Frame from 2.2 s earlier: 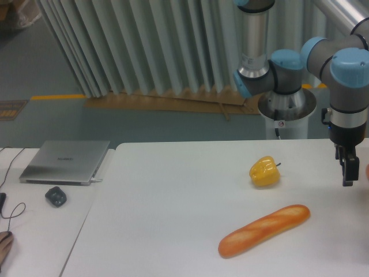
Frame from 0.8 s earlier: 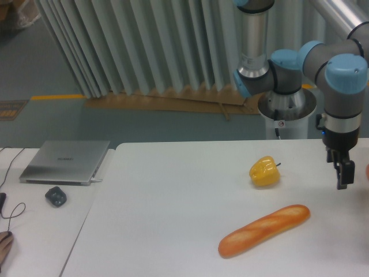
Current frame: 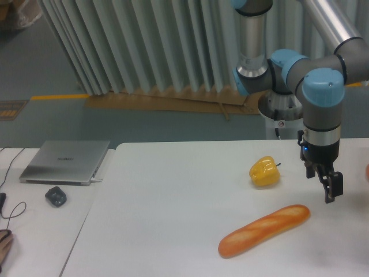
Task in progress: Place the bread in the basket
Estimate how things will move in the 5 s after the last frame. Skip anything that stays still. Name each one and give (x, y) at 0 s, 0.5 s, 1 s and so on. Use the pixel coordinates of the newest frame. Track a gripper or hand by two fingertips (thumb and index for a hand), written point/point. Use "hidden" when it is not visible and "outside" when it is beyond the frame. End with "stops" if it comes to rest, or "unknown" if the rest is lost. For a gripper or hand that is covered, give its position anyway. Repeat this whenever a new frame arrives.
human hand: (1, 238)/(7, 231) (1, 230)/(8, 223) (1, 223)/(10, 217) (1, 220)/(12, 214) stops
gripper: (330, 201)/(312, 177) (324, 207)/(306, 185) (304, 200)/(286, 178) (298, 211)/(282, 187) (288, 222)/(274, 197) (291, 230)/(275, 206) (287, 235)/(272, 210) (283, 235)/(269, 210) (282, 236)/(269, 212) (279, 236)/(269, 216) (277, 232)/(271, 220)

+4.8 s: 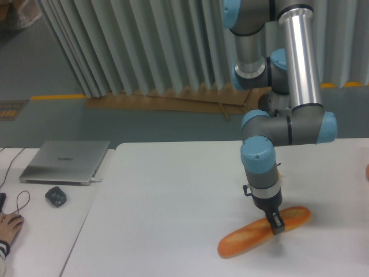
baguette bread: (264, 231) (265, 230) (266, 226) (278, 215) (291, 201) (321, 184) (349, 172) (365, 169) (367, 171) hidden hidden
gripper: (278, 234)/(270, 218) (276, 231)/(271, 221) (278, 224)/(273, 214) (290, 218)/(285, 208) (304, 202)/(299, 192) (336, 183)/(332, 174) outside outside outside outside outside

